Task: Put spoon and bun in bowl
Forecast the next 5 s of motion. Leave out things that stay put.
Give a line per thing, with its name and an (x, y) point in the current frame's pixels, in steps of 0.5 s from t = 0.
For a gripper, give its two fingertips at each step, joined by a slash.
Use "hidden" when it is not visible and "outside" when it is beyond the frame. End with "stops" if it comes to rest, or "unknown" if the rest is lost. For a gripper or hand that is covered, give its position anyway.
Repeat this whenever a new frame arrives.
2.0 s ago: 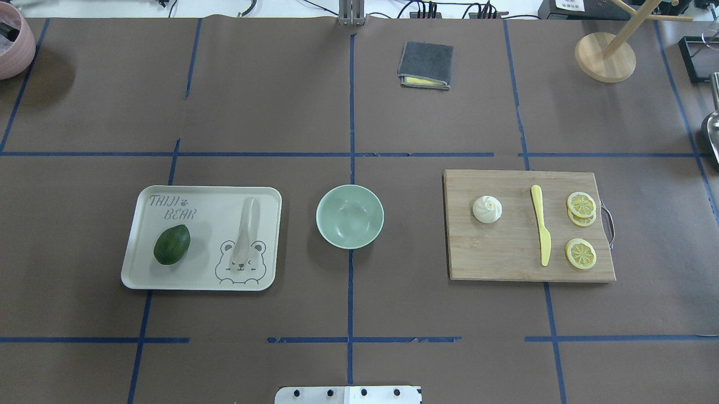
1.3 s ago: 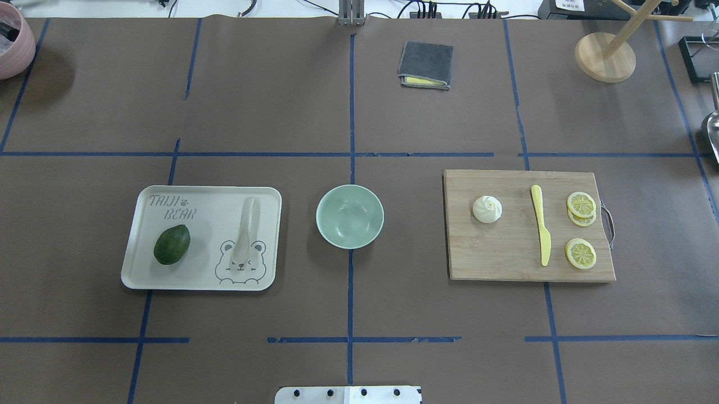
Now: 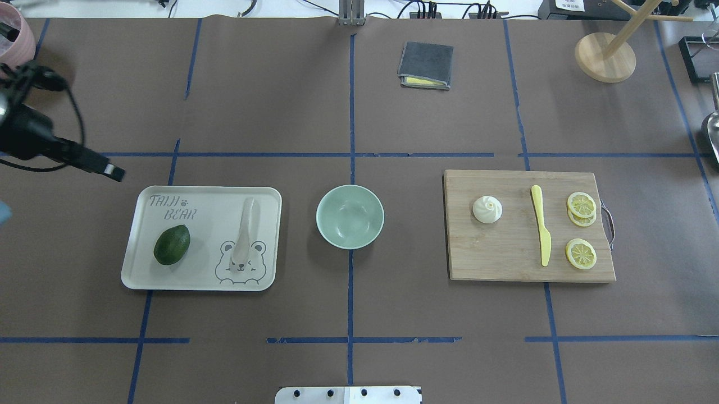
white ceramic spoon: (243, 235) (243, 235) (243, 235) (243, 235) (243, 234) (251, 230) (290, 218) (345, 206) stops
robot's left gripper: (92, 168)/(119, 177) (186, 189)/(218, 196) (218, 200)/(253, 210) (229, 214)/(260, 224) (239, 219)/(255, 224) (250, 219)/(257, 221) (297, 204)/(304, 205) (349, 192)/(357, 193) (342, 189)/(358, 190) (295, 176)/(336, 179) (249, 171)/(289, 178)
robot's right gripper: outside outside outside outside outside outside outside outside outside (682, 182)/(716, 177) (535, 182)/(574, 186)

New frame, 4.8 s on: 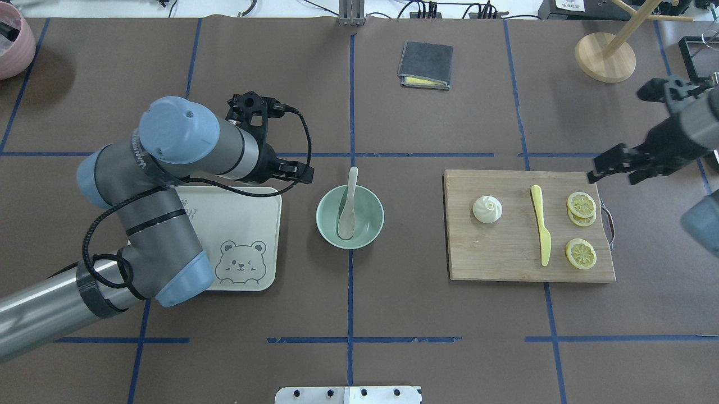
white round bun: (486, 209) (486, 209) (486, 209) (485, 209) (482, 209) (454, 196) (389, 205) (359, 214) (354, 224) stops
robot's left gripper: (267, 172)/(307, 178) (231, 174)/(269, 182) (228, 176)/(266, 184) (227, 176)/(265, 183) (225, 176)/(263, 184) (226, 175)/(264, 183) (222, 174)/(261, 182) (220, 175)/(259, 183) (220, 176)/(259, 184) (197, 165)/(235, 177) (103, 126)/(140, 147)
robot's right gripper: (590, 179)/(628, 180) (487, 194)/(526, 198) (473, 207)/(512, 211) (474, 208)/(501, 210) (478, 206)/(487, 207) (453, 193)/(460, 194) (385, 195)/(394, 199) (352, 209)/(365, 215) (342, 205)/(372, 219) (381, 189)/(422, 209) (522, 169)/(565, 180)

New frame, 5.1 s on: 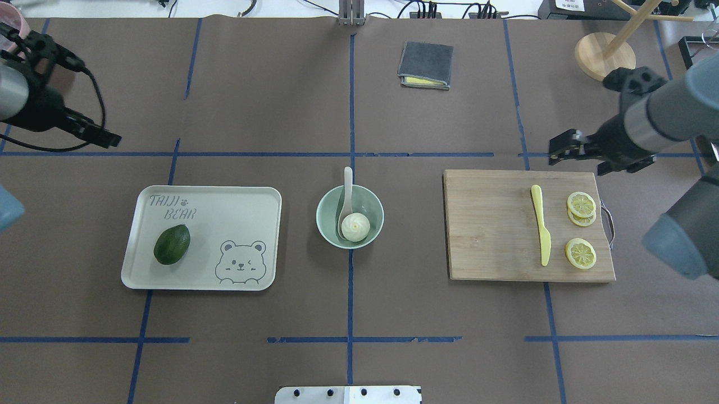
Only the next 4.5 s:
robot's left gripper: (77, 118)/(113, 140) outside outside outside outside outside outside outside stops
robot's right gripper: (553, 161)/(597, 170) (699, 143)/outside outside outside outside outside outside outside outside outside

